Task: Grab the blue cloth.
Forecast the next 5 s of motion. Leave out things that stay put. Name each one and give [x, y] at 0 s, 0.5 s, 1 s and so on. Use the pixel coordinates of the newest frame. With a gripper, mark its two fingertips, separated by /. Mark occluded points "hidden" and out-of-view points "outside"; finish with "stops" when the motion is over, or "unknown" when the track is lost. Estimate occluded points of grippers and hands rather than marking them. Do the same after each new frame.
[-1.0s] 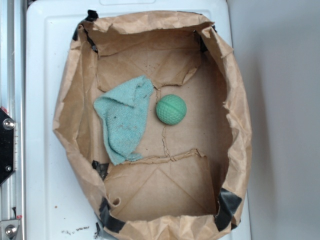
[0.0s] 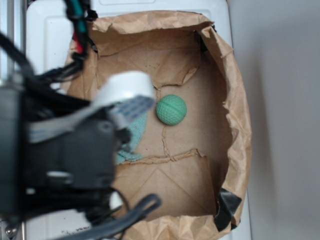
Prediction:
blue cloth: [124, 118] hidden [124, 118] hidden hidden [125, 115] [124, 113] [119, 114] [111, 110] [126, 116] [147, 125]
black robot gripper: [107, 127]/[82, 175] [145, 107]/[116, 156] [142, 101]/[116, 146] [133, 105]/[115, 140] [126, 118]/[122, 128] [126, 117]/[121, 127] [122, 116]/[117, 126] [105, 116]/[100, 126] [93, 113]/[87, 123] [102, 122]/[97, 132] [118, 130]/[113, 140]

